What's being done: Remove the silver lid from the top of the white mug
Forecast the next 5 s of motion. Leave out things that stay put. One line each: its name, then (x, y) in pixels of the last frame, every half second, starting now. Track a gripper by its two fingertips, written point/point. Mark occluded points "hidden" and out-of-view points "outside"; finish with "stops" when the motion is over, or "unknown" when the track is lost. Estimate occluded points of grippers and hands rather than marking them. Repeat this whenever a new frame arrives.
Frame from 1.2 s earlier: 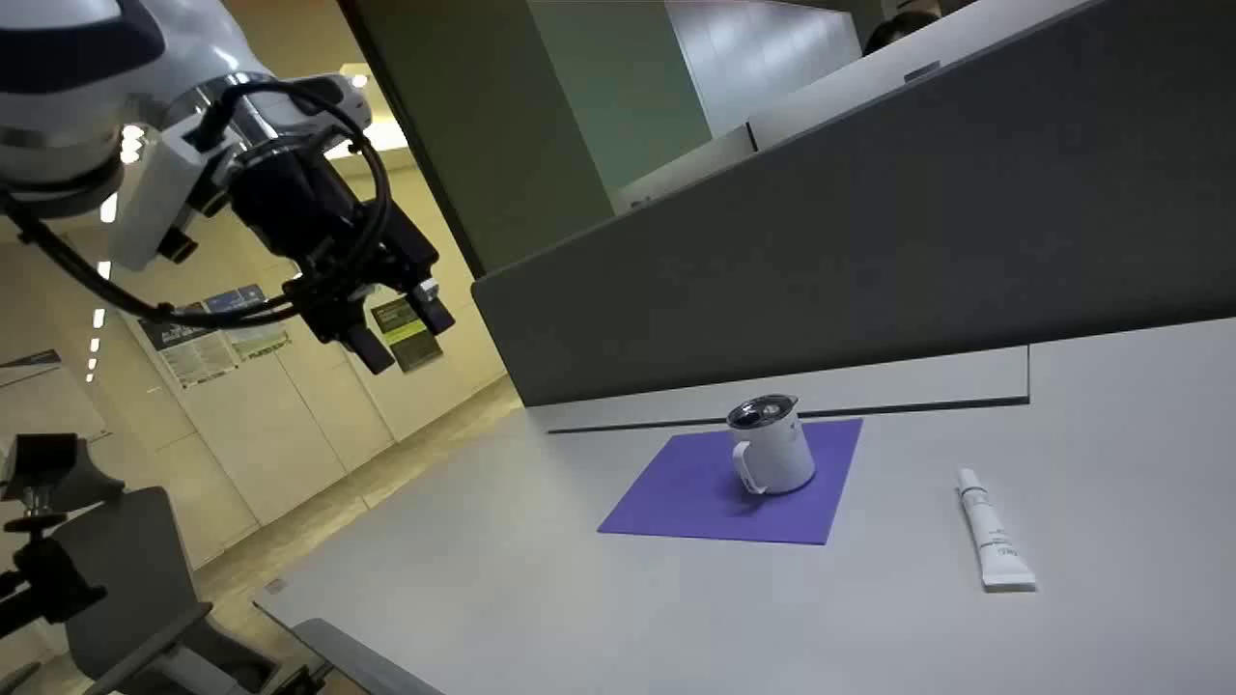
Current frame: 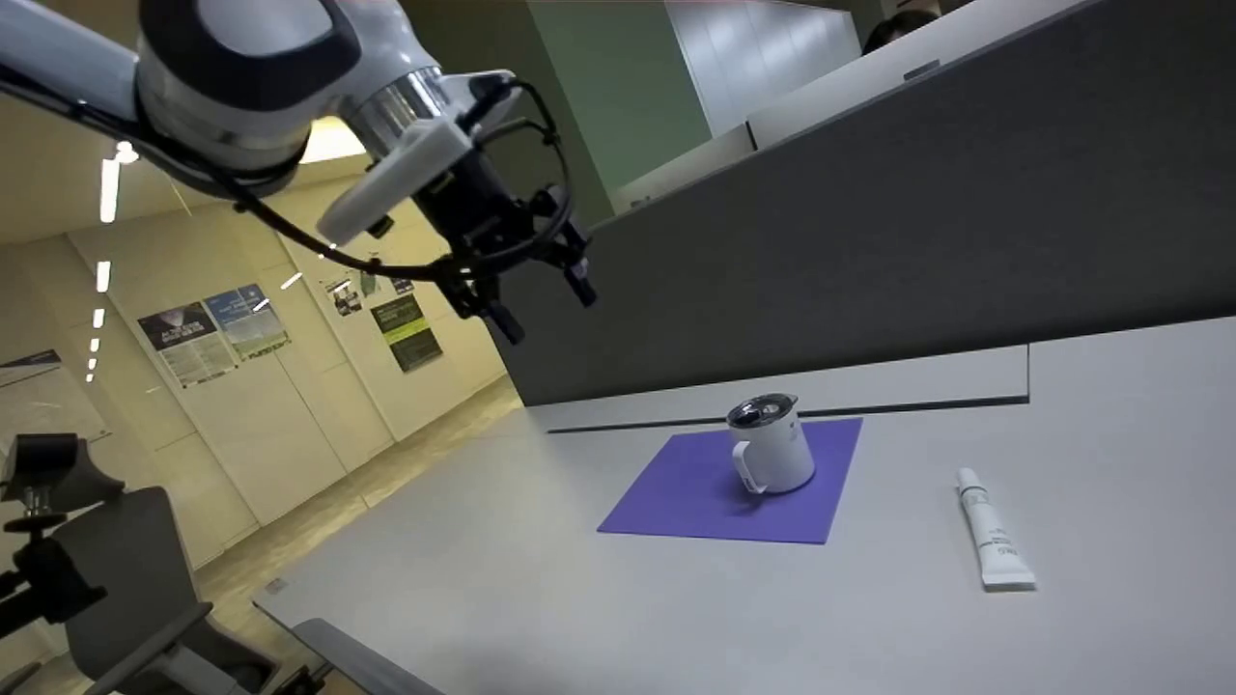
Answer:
gripper: (589, 300)/(522, 337) (655, 329)/(624, 341) (684, 331)/(683, 332) (684, 331)/(684, 332) (709, 347)/(708, 348) (729, 376)/(728, 376) (741, 395)/(740, 395) (747, 405)/(747, 405) (750, 412)/(749, 413) (753, 411)/(753, 411) (764, 410)/(764, 410)

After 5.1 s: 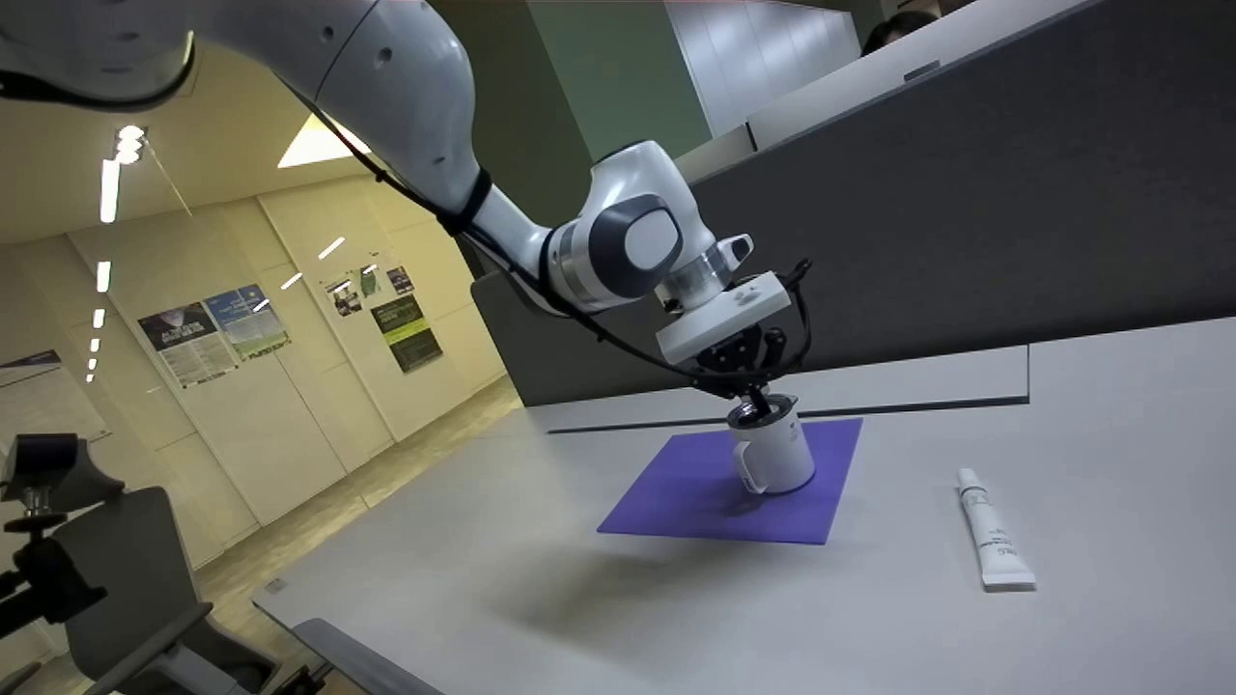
gripper: (767, 410)/(766, 410) (759, 391)/(758, 391) (732, 391)/(731, 392) (743, 410)/(742, 410) (746, 419)/(745, 420) (752, 421)/(752, 421) (761, 416)/(761, 416) (740, 369)/(740, 369) (718, 294)/(703, 298) (768, 244)/(711, 271) (784, 237)/(706, 276)

